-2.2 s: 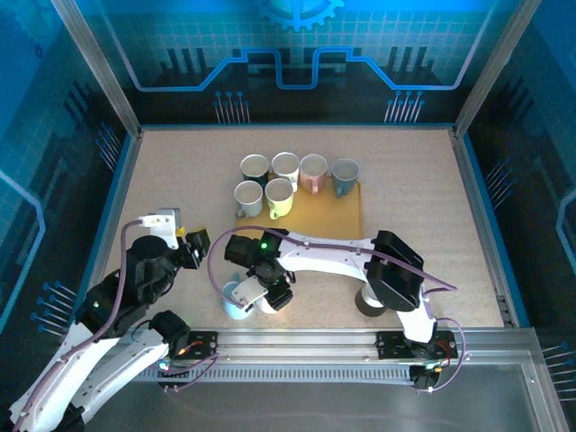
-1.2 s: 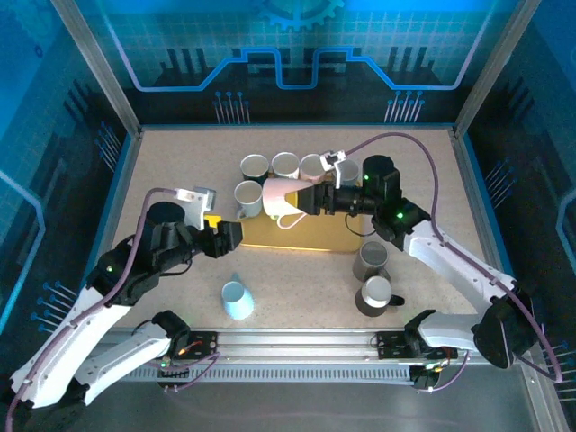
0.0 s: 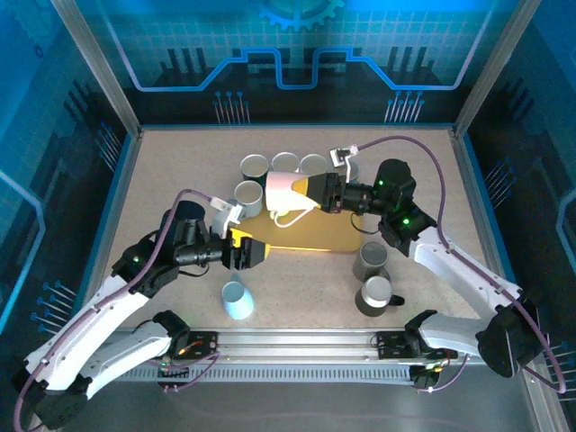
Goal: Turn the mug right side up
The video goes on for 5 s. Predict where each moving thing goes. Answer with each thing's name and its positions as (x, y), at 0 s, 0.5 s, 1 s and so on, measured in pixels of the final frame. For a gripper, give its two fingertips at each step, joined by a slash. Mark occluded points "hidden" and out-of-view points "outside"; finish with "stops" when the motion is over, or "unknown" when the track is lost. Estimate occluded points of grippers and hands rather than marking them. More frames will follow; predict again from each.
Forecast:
pale pink mug: (290, 193) (290, 195) (291, 196) (291, 200) (291, 203) (291, 207) (299, 203) (308, 199) hidden hidden hidden
robot's left gripper: (253, 238)/(270, 247) (266, 240)/(279, 249) (279, 229)/(286, 236) (284, 225)/(285, 226) (282, 229)/(283, 230) (282, 227)/(283, 228) (285, 214)/(288, 216) (294, 210)/(298, 213) (300, 215)/(303, 217) (295, 212)/(298, 214) (293, 212)/(299, 214)
robot's right gripper: (296, 187)/(298, 192) (298, 184)/(299, 190) (297, 189)/(297, 195) (293, 198)/(293, 203) (291, 204)/(292, 206) (288, 207)/(296, 207) (324, 207)/(346, 206) (373, 210)/(406, 211) (364, 222)/(396, 217) (358, 226)/(389, 219) (354, 227)/(385, 219)

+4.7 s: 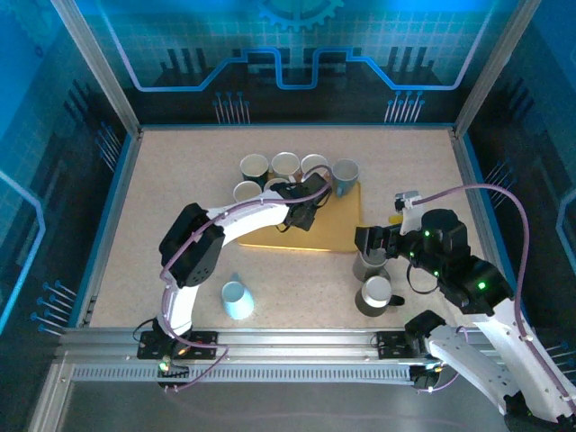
robot's left gripper: (294, 214)/(297, 216) (290, 210)/(299, 214) (292, 205)/(303, 209) (262, 219)/(275, 224) (231, 229)/(245, 233) (195, 234)/(212, 233) (186, 235)/(203, 235) (179, 235)/(198, 234) stops
robot's right gripper: (358, 227)/(388, 219) (354, 226)/(385, 219) (336, 218)/(361, 214) (316, 219)/(341, 225) (277, 246)/(303, 231) (250, 283)/(270, 253) (262, 304)/(244, 270) (249, 304)/(222, 282) (251, 311)/(222, 294) (252, 311)/(226, 296) (250, 309)/(228, 293)

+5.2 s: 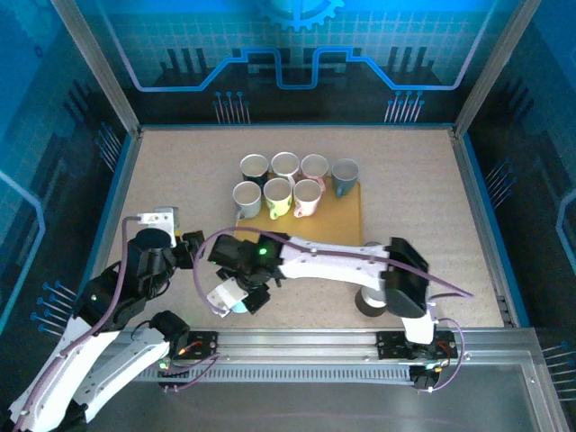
light blue mug: (239, 294) (267, 236) (302, 200) (310, 195) (316, 194) (318, 194) (317, 196) (311, 196) (300, 196) (294, 195) hidden
robot's left gripper: (182, 232)/(200, 231) (192, 217)/(211, 217) (245, 226)/(263, 229) (276, 215)/(288, 218) (296, 208)/(301, 210) (304, 211)/(306, 211) (305, 213)/(306, 213) (293, 221)/(294, 222) (267, 212)/(270, 213) (297, 207)/(301, 208) (333, 203)/(336, 205)
robot's right gripper: (248, 304)/(230, 282) (257, 229)/(272, 211) (294, 191)/(302, 208) (310, 177)/(310, 197) (317, 178)/(314, 198) (318, 177)/(314, 197) (317, 178)/(313, 197) (334, 181)/(334, 192) (343, 211)/(372, 218) (362, 221)/(385, 224) (386, 211)/(413, 210)

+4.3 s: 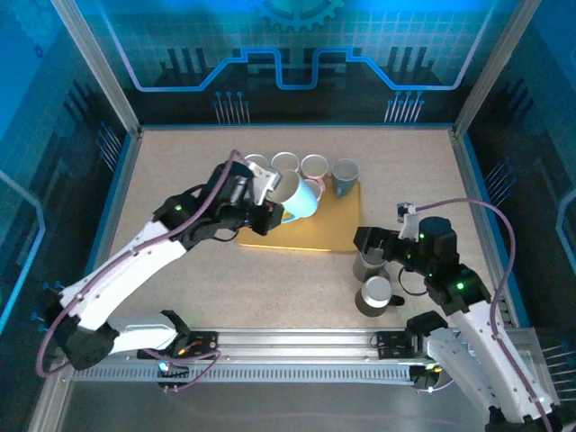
light blue mug: (294, 195) hidden hidden hidden hidden hidden (337, 200) stops
gray faceted mug: (371, 261) (371, 261) (371, 261) (371, 261) (371, 261) (371, 261) (371, 261) (371, 263) (370, 261) (366, 246) (351, 224)
robot's left gripper: (280, 211)/(283, 212) (323, 202)/(326, 203) (330, 209)/(333, 210) (329, 215)/(332, 217) (326, 213)/(329, 214) (318, 212)/(329, 217) (295, 209)/(308, 214) (282, 222)/(296, 227) stops
robot's right gripper: (355, 230)/(379, 233) (383, 208)/(409, 209) (386, 216)/(415, 214) (380, 220)/(408, 217) (374, 221)/(401, 219) (373, 218)/(404, 216) (360, 241)/(395, 238) (362, 253)/(396, 247) (353, 262)/(386, 258) (355, 257)/(381, 256) (351, 224)/(375, 232)

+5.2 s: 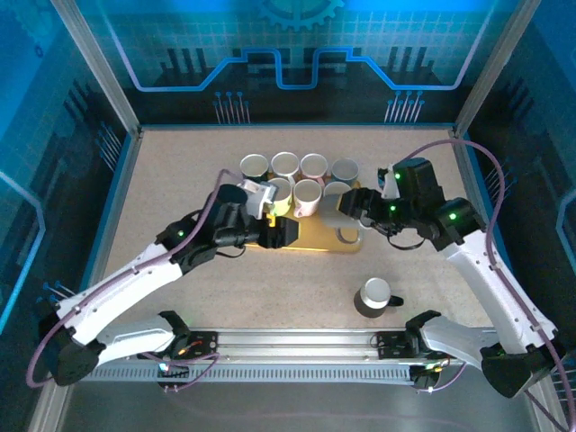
gray faceted mug: (342, 212) (334, 201) (327, 190) (320, 184) (326, 204) (346, 228) (344, 227) stops
robot's left gripper: (282, 222)/(300, 227) (299, 211)/(302, 212) (305, 201)/(304, 203) (308, 202)/(308, 202) (310, 220)/(312, 222) (334, 239)/(337, 242) (334, 237)/(336, 240) (330, 231)/(332, 234) (325, 229)/(333, 237) (308, 224)/(322, 237) (264, 225)/(282, 239)
robot's right gripper: (341, 207)/(361, 218) (329, 165)/(333, 184) (326, 168)/(324, 187) (327, 175)/(325, 193) (373, 173)/(391, 191) (408, 188)/(437, 204) (392, 203)/(421, 213) (379, 211)/(408, 217) (368, 228)/(400, 229) (368, 246)/(395, 222) (379, 312)/(379, 275)

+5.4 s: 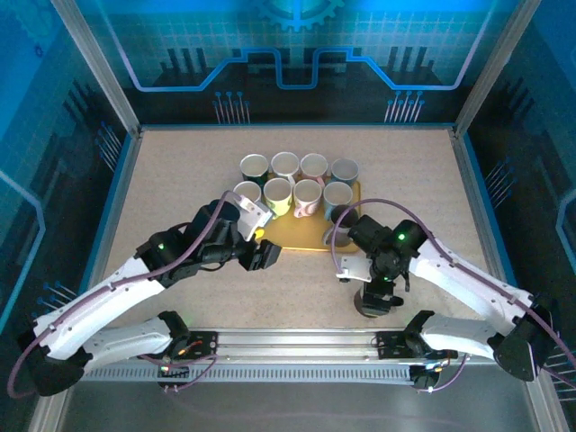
black and white mug: (374, 297) (374, 297) (374, 297) (335, 282) (316, 217) (320, 191) (326, 191) (323, 200) (301, 209) (286, 219) (281, 230)
robot's left gripper: (264, 233)/(280, 247) (259, 229)/(275, 242) (258, 228)/(275, 241) (247, 222)/(265, 235) (230, 219)/(251, 229) (279, 226)/(292, 232) (297, 218)/(303, 220) (304, 221)/(305, 221) (289, 230)/(290, 230) (260, 238)/(262, 240) (261, 243)/(263, 245)
robot's right gripper: (371, 306)/(373, 272) (377, 313)/(378, 281) (378, 307)/(378, 284) (347, 296)/(347, 271) (310, 223)/(325, 212) (321, 195)/(324, 194) (330, 195)/(324, 195) (325, 209)/(319, 208) (328, 222)/(325, 215) (335, 230)/(347, 217) (339, 234)/(356, 219)

